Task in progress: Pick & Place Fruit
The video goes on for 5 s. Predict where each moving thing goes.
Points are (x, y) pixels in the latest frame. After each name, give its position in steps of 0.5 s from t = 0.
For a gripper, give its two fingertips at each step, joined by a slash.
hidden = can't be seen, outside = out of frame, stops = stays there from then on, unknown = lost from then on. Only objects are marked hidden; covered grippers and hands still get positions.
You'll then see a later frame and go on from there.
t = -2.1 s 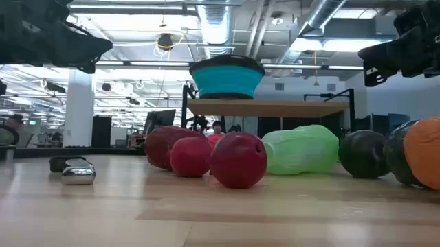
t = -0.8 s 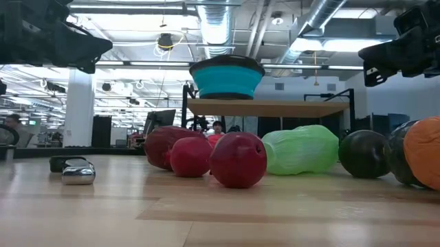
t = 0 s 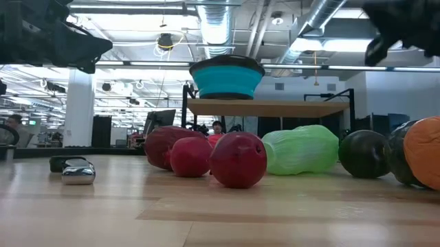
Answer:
light green lettuce: (300, 150) (300, 150) (300, 150) (300, 150) (299, 150) (294, 140) (244, 49) hidden hidden hidden (214, 46)
robot's left gripper: (111, 46)/(111, 45) (111, 45)/(111, 44) (111, 39)/(111, 39) (111, 39)/(111, 38) (111, 39)/(111, 38) (111, 39)/(111, 38) (112, 38)/(111, 38) (112, 38)/(112, 37) (112, 37)/(112, 36) (112, 37)/(112, 36) (107, 5)/(106, 4)
robot's right gripper: (363, 3)/(363, 4) (340, 11)/(340, 12) (290, 35)/(286, 44) (316, 104)/(279, 113) (299, 147)/(271, 143) (298, 161)/(278, 155) outside (206, 38)/(214, 46) (212, 67)/(221, 73) (215, 70)/(225, 77) (204, 47)/(210, 50)

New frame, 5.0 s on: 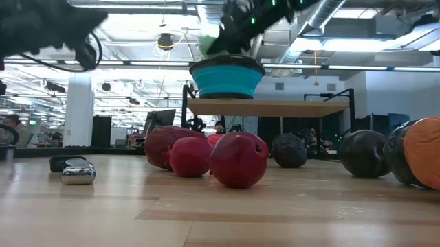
light green lettuce: (215, 48) (204, 21) (204, 24) (204, 22) (205, 24) (207, 22) (205, 14) (203, 11) (203, 11) (203, 11) (202, 7)
robot's left gripper: (108, 11)/(107, 10) outside (183, 3)/outside (192, 10)/outside (194, 7)/outside (189, 6)/outside (184, 25)/outside (196, 21)/outside (197, 17)/outside (197, 14)/outside (195, 9)/outside
robot's right gripper: (205, 50)/(212, 54) (192, 22)/(197, 16) (193, 30)/(199, 25) (190, 24)/(196, 20) (192, 26)/(198, 23) (193, 27)/(200, 24) (190, 21)/(197, 17) (188, 16)/(193, 11) (187, 15)/(193, 10) (199, 26)/(205, 20) (253, 55)/(257, 46)

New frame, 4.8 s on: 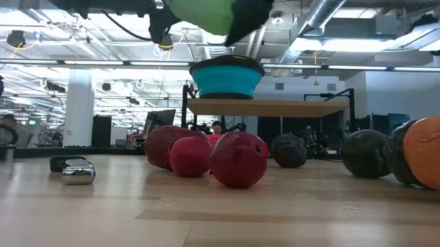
light green lettuce: (202, 9) (201, 3) hidden hidden hidden hidden (237, 35) (233, 52) hidden hidden hidden
robot's left gripper: (197, 12)/outside (195, 2)/outside outside outside outside (193, 16)/outside (188, 34)/(181, 11) (187, 35)/(181, 12) (188, 32)/(181, 8) stops
robot's right gripper: (229, 46)/(234, 36) (256, 64)/(268, 62) outside/(221, 25) outside outside outside (238, 19)/(249, 28) (227, 58)/(238, 65) (220, 70)/(231, 78) (219, 67)/(228, 76) (218, 70)/(227, 79)

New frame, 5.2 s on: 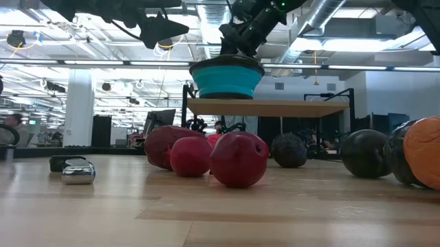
bright red oblong fruit: (236, 150) (236, 150) (236, 150) (236, 150) (236, 150) (230, 145) (214, 99) (204, 39) (223, 47) (242, 55) (245, 57)
robot's left gripper: (188, 29)/(181, 5) (188, 29)/(181, 5) (188, 29)/(181, 4) (187, 25)/outside (187, 25)/outside (187, 24)/outside (184, 34)/(177, 8) outside (185, 1)/outside stops
robot's right gripper: (216, 69)/(228, 80) (219, 61)/(234, 72) (240, 24)/(251, 32) (254, 32)/(259, 38) (228, 101)/(240, 104) (228, 151)/(241, 147) (199, 108)/(212, 117) (219, 1)/(228, 17) (257, 29)/(256, 26) (250, 62)/(241, 56) (251, 61)/(240, 55)

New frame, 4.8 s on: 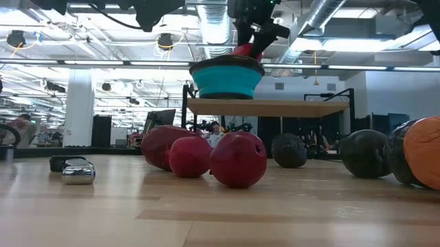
dark red oblong fruit: (174, 148) (174, 148) (174, 148) (174, 148) (174, 148) (174, 148) (174, 148) (177, 141) (176, 108) (168, 102) (170, 102)
robot's left gripper: (185, 1)/outside (185, 1)/outside (185, 0)/outside (185, 1)/outside (181, 17)/outside (165, 79)/(150, 60) (164, 140)/(149, 127) (179, 156)/(165, 144) (177, 119)/(170, 101) (164, 115)/(167, 91) (165, 116)/(169, 92)
robot's right gripper: (251, 61)/(240, 55) (250, 61)/(240, 55) (252, 62)/(238, 54) (257, 35)/(253, 32) (299, 15)/(296, 31) (247, 52)/(254, 74) (208, 82)/(222, 101) (208, 101)/(223, 121) (204, 104)/(214, 118) (184, 73)/(191, 74) (179, 70)/(187, 73)

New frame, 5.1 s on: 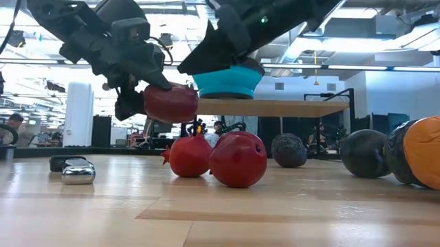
dark red oblong fruit: (170, 102) (171, 101) (172, 100) (192, 89) (188, 27) (186, 25) (174, 45) (160, 66) (210, 21) (208, 65) hidden
robot's left gripper: (165, 116)/(169, 92) (166, 115)/(170, 91) (172, 108)/(174, 80) (177, 13)/outside outside (202, 12)/(173, 5) (199, 17)/(180, 11) (178, 59)/(155, 47) (217, 16)/(221, 7) (205, 62)/(213, 60) (206, 64)/(217, 60)
robot's right gripper: (179, 70)/(187, 74) (164, 113)/(173, 94) (163, 106)/(174, 99) (183, 89)/(195, 99) (189, 3)/(179, 36) (188, 6)/(178, 36) (188, 9)/(178, 40) (234, 87)/(231, 113) (229, 74)/(234, 91) (211, 93)/(220, 110) (209, 90)/(218, 108)

